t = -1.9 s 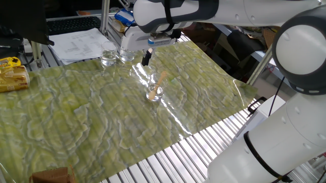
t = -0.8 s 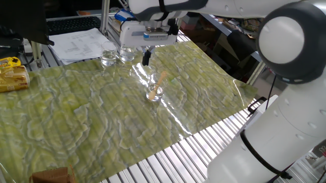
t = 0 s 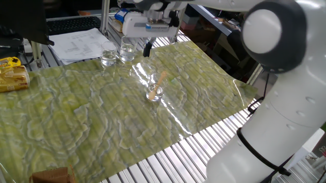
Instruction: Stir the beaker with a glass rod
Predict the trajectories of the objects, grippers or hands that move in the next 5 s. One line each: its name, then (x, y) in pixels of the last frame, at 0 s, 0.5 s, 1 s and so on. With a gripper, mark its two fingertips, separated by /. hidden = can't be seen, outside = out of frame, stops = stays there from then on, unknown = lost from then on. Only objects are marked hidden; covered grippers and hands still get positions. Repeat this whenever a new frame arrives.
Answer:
gripper: (146, 56)/(146, 56) (147, 53)/(147, 53) (147, 53)/(147, 53) (149, 53)/(149, 53) (153, 54)/(153, 54) (153, 54)/(153, 54) (153, 54)/(153, 54) (153, 54)/(153, 54) (158, 58)/(158, 58) (160, 59)/(160, 59) (164, 64)/(164, 64)

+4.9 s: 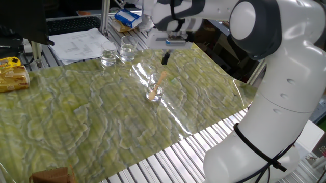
gripper: (164, 64)/(164, 64) (165, 66)/(165, 66) (165, 67)/(165, 67) (166, 68)/(166, 68) (166, 68)/(166, 68) (166, 68)/(166, 68) (173, 67)/(158, 69) (173, 69)/(158, 71) (172, 72)/(157, 74) (170, 74)/(156, 76) (170, 74)/(156, 76)

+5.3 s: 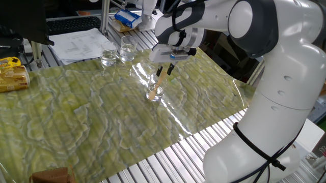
gripper: (170, 74)/(156, 76) (170, 74)/(156, 76) (170, 74)/(156, 76) (163, 74)/(163, 75) (161, 70)/(160, 70) (161, 70)/(160, 70) (160, 71)/(159, 71) (160, 70)/(159, 70) (161, 68)/(161, 68) (166, 71)/(165, 71) (167, 73)/(166, 73)

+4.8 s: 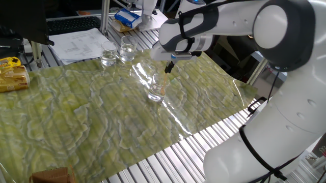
wooden spoon: (165, 83) (160, 82) (156, 81) (160, 82) (164, 85) (160, 86) (154, 82) (155, 81) (161, 82) (162, 83) (162, 85)
gripper: (168, 72)/(167, 72) (163, 73)/(162, 73) (156, 70)/(156, 70) (163, 68)/(162, 68) (169, 74)/(168, 74) (164, 76)/(163, 76) (157, 71)/(157, 71) (159, 69)/(159, 69) (165, 71)/(165, 71) (166, 75)/(165, 74) (166, 75)/(165, 75)

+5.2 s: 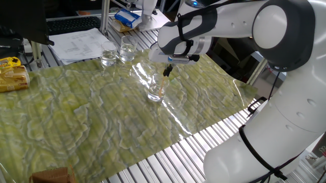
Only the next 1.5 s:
gripper: (166, 75)/(165, 75) (166, 75)/(165, 75) (166, 75)/(165, 75) (174, 75)/(157, 75)

